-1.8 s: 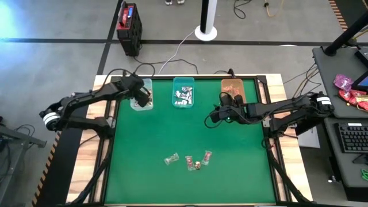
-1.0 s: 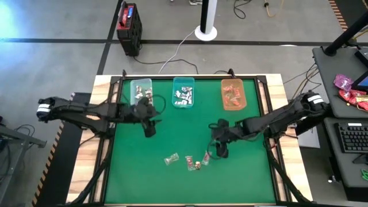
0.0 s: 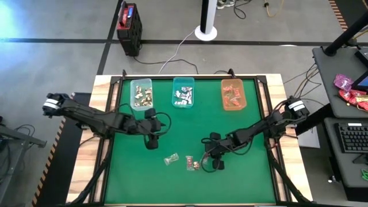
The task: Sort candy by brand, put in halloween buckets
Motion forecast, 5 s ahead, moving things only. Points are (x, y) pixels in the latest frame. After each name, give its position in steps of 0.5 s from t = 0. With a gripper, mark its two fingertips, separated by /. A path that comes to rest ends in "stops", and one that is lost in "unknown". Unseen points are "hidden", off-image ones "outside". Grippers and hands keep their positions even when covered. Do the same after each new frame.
red candy in clear wrapper: (205, 158) (223, 106) hidden hidden hidden hidden hidden (236, 97) stops
green candy in clear wrapper: (171, 159) (171, 159) (171, 159) (171, 159) (172, 159) (172, 159) (173, 158) (181, 146) (186, 142) stops
robot's left gripper: (166, 126)/(166, 132) (168, 132)/(168, 138) (170, 133)/(169, 139) (165, 147)/(165, 152) (172, 159)/(170, 166) (172, 158)/(172, 161) (173, 158)/(173, 158) (180, 144)/(180, 144) (184, 137)/(184, 137) (184, 135)/(185, 137) (185, 132)/(185, 134)
robot's right gripper: (207, 156)/(207, 155) (223, 109)/(223, 109) (238, 94)/(240, 94) (233, 96)/(239, 95) (228, 100)/(234, 97) (226, 101)/(231, 99) (225, 101)/(231, 99) (203, 131)/(203, 124) (190, 138)/(190, 131) (193, 146)/(193, 139) (188, 146)/(187, 140)

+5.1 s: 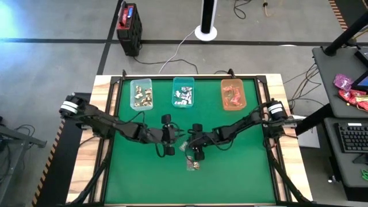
green candy in clear wrapper: (186, 145) (205, 115) hidden (231, 93) stops
red candy in clear wrapper: (190, 163) (190, 163) (190, 163) (190, 163) (190, 163) (190, 163) (190, 163) (191, 156) (192, 144) (190, 139) (191, 137)
robot's left gripper: (185, 131)/(185, 134) (177, 127)/(177, 130) (175, 123)/(175, 126) (176, 138)/(175, 140) (184, 154)/(183, 157) (192, 160)/(189, 165) (191, 157)/(189, 162) (191, 158)/(191, 159) (191, 139)/(191, 139) (189, 135)/(189, 135) (191, 133)/(191, 135)
robot's right gripper: (187, 146)/(187, 141) (206, 116)/(206, 116) (234, 90)/(235, 90) (225, 97)/(230, 94) (205, 138)/(207, 132) (207, 150)/(207, 143) (205, 154)/(206, 148) (205, 154)/(205, 147) (196, 144)/(198, 138) (191, 141)/(194, 136) (190, 140)/(191, 138)

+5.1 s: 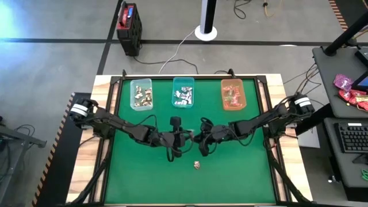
red candy in clear wrapper: (191, 137) hidden hidden hidden hidden hidden (229, 91) stops
robot's left gripper: (191, 132)/(191, 136) (187, 125)/(188, 133) (188, 142)/(186, 150) (196, 156)/(193, 164) (199, 157)/(197, 162) (201, 161)/(199, 165) (200, 163)/(200, 163) (199, 161)/(199, 161) (203, 162)/(199, 170) (204, 167)/(200, 172) (202, 169)/(201, 170)
robot's right gripper: (191, 139)/(191, 139) (223, 98)/(223, 98) (234, 93)/(237, 91) (216, 99)/(224, 95) stops

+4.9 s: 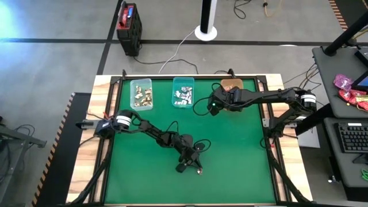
gold foil-wrapped candy: (200, 171) (187, 160) hidden hidden (142, 95) stops
robot's left gripper: (202, 169)/(201, 170) (191, 160)/(191, 160) (163, 106)/(163, 106) (144, 90)/(144, 91) (147, 95)/(150, 100) (139, 102)/(140, 108) (144, 106)/(145, 111) stops
robot's right gripper: (216, 102)/(224, 96) (217, 102)/(224, 97) (217, 103)/(225, 98) (215, 103)/(223, 98) (202, 111)/(206, 103) (220, 117)/(222, 108) (233, 126)/(232, 118) stops

